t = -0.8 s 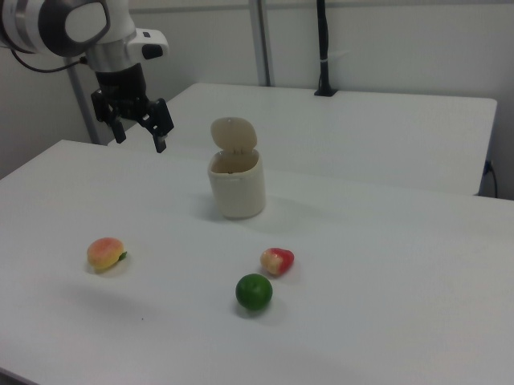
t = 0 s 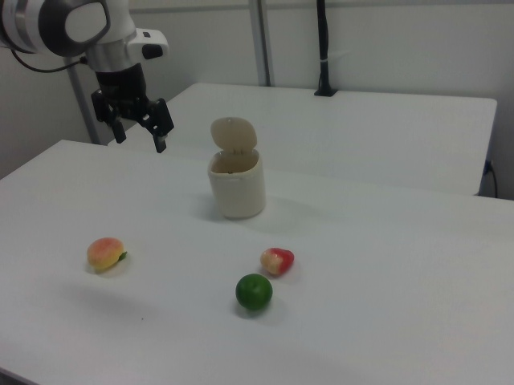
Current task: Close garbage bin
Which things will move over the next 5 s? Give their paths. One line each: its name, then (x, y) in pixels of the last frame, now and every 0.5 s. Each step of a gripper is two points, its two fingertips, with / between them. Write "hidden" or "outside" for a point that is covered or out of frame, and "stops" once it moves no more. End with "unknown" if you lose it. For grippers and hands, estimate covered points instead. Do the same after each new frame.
gripper: (162, 151)/(126, 143) (162, 151)/(126, 143) (160, 149)/(136, 144) (153, 149)/(145, 147) (152, 144)/(151, 144) (162, 138)/(161, 138) (183, 122)/(182, 121) (204, 116)/(203, 116) (230, 104)/(229, 104) (232, 103)/(231, 103) (234, 113)/(233, 112)

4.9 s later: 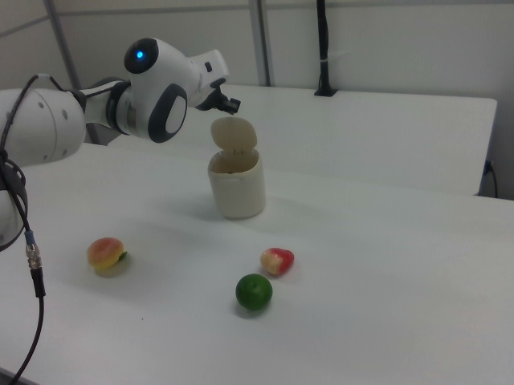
cream garbage bin lid: (234, 135) (233, 139) (233, 143) (233, 147) (234, 153) (234, 159) stops
gripper: (234, 112)/(233, 111) (235, 117)/(234, 117) (235, 126)/(234, 126) (232, 140)/(232, 140) (233, 157)/(233, 157) (234, 167)/(233, 166) (234, 168)/(233, 168) (229, 160)/(228, 159) (204, 153)/(192, 150) (178, 145)/(145, 137) (141, 141)/(105, 132)

